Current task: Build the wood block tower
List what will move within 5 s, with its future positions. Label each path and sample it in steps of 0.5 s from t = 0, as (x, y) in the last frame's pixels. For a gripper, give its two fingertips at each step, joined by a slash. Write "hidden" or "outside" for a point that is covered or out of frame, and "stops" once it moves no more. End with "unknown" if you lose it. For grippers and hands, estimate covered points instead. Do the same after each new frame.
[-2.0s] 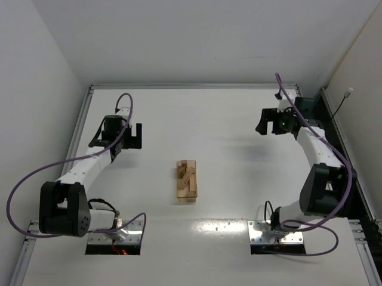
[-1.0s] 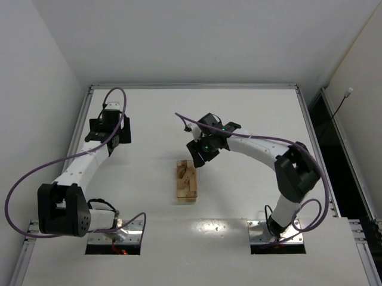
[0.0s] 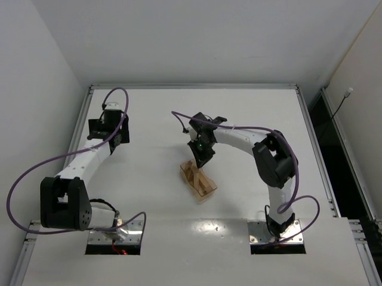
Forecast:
translucent amber box: (198, 181) (203, 161) (204, 147) (199, 145) (196, 145) (193, 136) (194, 144) (192, 133) (189, 136) (196, 141) (191, 133)
long wood block: (204, 180) (209, 160) (212, 142) (205, 142) (202, 140) (199, 131) (200, 140) (204, 155) stops
long wood block: (189, 175) (196, 159) hidden (192, 139) (189, 140) (185, 132) (187, 142) (191, 133) hidden hidden (189, 153)
long wood block: (199, 187) (203, 171) hidden (200, 142) (197, 140) (193, 132) (194, 141) (196, 134) (195, 138) (202, 144) hidden
long wood block: (196, 177) (201, 160) hidden (198, 148) (197, 148) (193, 141) (194, 150) hidden (205, 172) (205, 172) hidden
darker long wood block: (189, 170) (195, 154) hidden (195, 147) (193, 148) (189, 141) (190, 151) (190, 142) hidden hidden hidden
darker long wood block: (198, 181) (202, 163) hidden (196, 147) (194, 148) (191, 141) (192, 150) hidden (189, 164) hidden hidden
small wood cube: (186, 167) (193, 151) hidden hidden hidden hidden hidden hidden hidden (177, 144) hidden
small wood cube: (208, 189) (212, 174) hidden (212, 145) (209, 141) (205, 130) (206, 139) (204, 131) (199, 137) (199, 143) (198, 135)
robot's left gripper: (99, 139)/(120, 137) (97, 139)/(118, 137) (86, 142)/(108, 138) (77, 142)/(99, 136) (74, 141)/(95, 135) (75, 140)/(96, 134) (75, 139)/(96, 133) (75, 136)/(97, 129) stops
robot's right gripper: (198, 167)/(198, 167) (205, 143)/(205, 143) (197, 132)/(197, 132) (190, 139)/(190, 139) (186, 143)/(186, 143) (180, 135)/(180, 135) (182, 145)/(182, 145) (183, 134)/(183, 134) (177, 136)/(177, 136) (186, 137)/(186, 137) (179, 126)/(179, 126)

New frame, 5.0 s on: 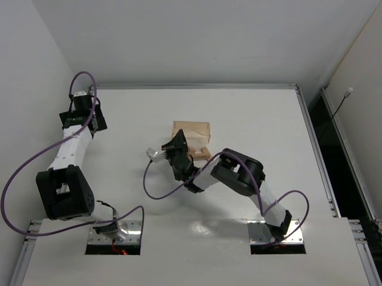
translucent amber box: (191, 133) (193, 127) (182, 101) (220, 118) (257, 115) (269, 116) (277, 114) stops
robot's left gripper: (76, 133)/(98, 127) (77, 133)/(99, 127) (79, 134)/(100, 127) (85, 135)/(107, 129) (90, 136)/(111, 131) (92, 137)/(112, 133) stops
robot's right gripper: (180, 130)/(180, 130) (185, 129)/(185, 129) (179, 95)/(179, 95) (224, 106)/(224, 106) (261, 104)/(261, 104) (283, 105)/(283, 105) (276, 103)/(289, 103) (254, 86)/(269, 84) (219, 149)/(224, 143) (208, 157)/(215, 150) (206, 155)/(214, 150)

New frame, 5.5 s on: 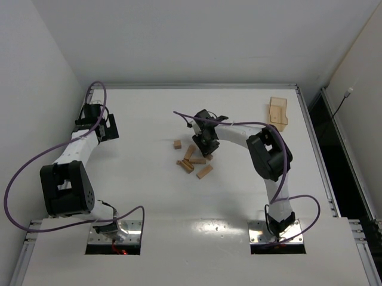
long wood block: (207, 154) (207, 150) (207, 146) (207, 146) hidden (207, 146) stops
long wood block: (189, 153) (189, 153) (189, 153) (189, 153) (189, 153) (189, 153) (189, 153) (189, 153) (189, 153) (191, 149) (196, 142)
robot's left gripper: (93, 140)/(113, 136) (93, 140)/(114, 135) (95, 140)/(115, 136) (94, 140)/(115, 136) (93, 140)/(113, 136) (126, 128)/(146, 129) (174, 133)/(191, 138) (183, 149)/(195, 153) (185, 150)/(194, 153) (191, 151)/(193, 152) (198, 136)/(201, 136)
robot's right gripper: (205, 156)/(207, 155) (210, 150)/(211, 150) (204, 145)/(208, 148) (217, 137)/(227, 139) (206, 154)/(210, 149) (206, 140)/(214, 135) (241, 128)/(253, 126) (255, 128)/(267, 128) (256, 129)/(268, 128) stops

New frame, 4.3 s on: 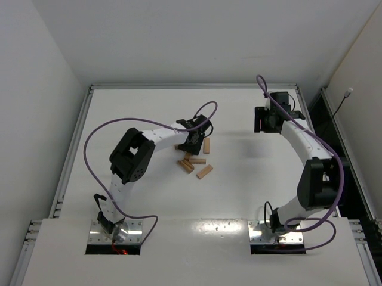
long wood block: (189, 153) (194, 144) (200, 140) (205, 139) (206, 144) stops
robot's left gripper: (187, 151)/(193, 153) (194, 143)/(197, 144) (201, 131)/(204, 131) (209, 139)/(212, 139) (206, 143)/(209, 143) (205, 145)/(208, 145) (207, 144)/(210, 144) (208, 145)/(211, 146) (205, 146)/(217, 147) (206, 145)/(216, 147) (205, 145)/(212, 146)

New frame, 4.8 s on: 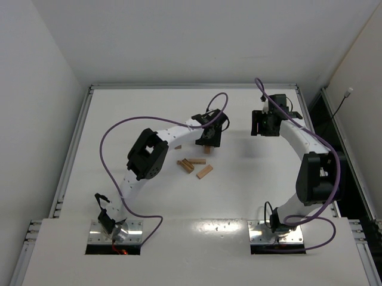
long wood block: (198, 161) (198, 161) (198, 161) (198, 161) (198, 161) (198, 161) (198, 161) (198, 161) (197, 159) (206, 149) (220, 143)
robot's left gripper: (205, 145)/(214, 146) (206, 144)/(210, 145) (202, 143)/(217, 144) (200, 116)/(217, 118) (131, 112)/(149, 108) (117, 120)/(135, 115) (117, 122)/(135, 116) (118, 125)/(134, 119) (119, 125)/(135, 119) stops
robot's right gripper: (252, 134)/(263, 134) (252, 135)/(262, 135) (251, 135)/(262, 135) (248, 137)/(259, 135) (212, 146)/(215, 140) (197, 164)/(197, 159) (195, 161)/(196, 156) (194, 162)/(195, 157) (194, 162)/(194, 161) (197, 137)/(197, 136) (219, 152)/(219, 153)

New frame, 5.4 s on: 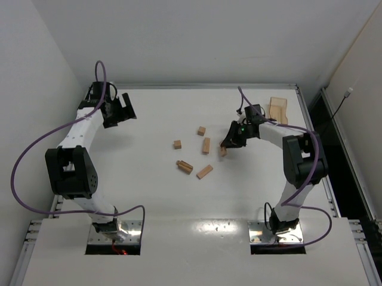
long wood block: (223, 149) (220, 146) (214, 148) (210, 146) (212, 146) (213, 145) (214, 145) (214, 145) (214, 145) hidden hidden
robot's right gripper: (222, 146)/(222, 146) (221, 143)/(221, 143) (213, 146)/(214, 146) (207, 143)/(208, 144) (205, 144)/(206, 145) (211, 142)/(212, 143) (221, 142)/(228, 145) (216, 146)/(220, 143) (209, 169)/(206, 160) (206, 175)/(201, 168) (206, 172)/(202, 166)

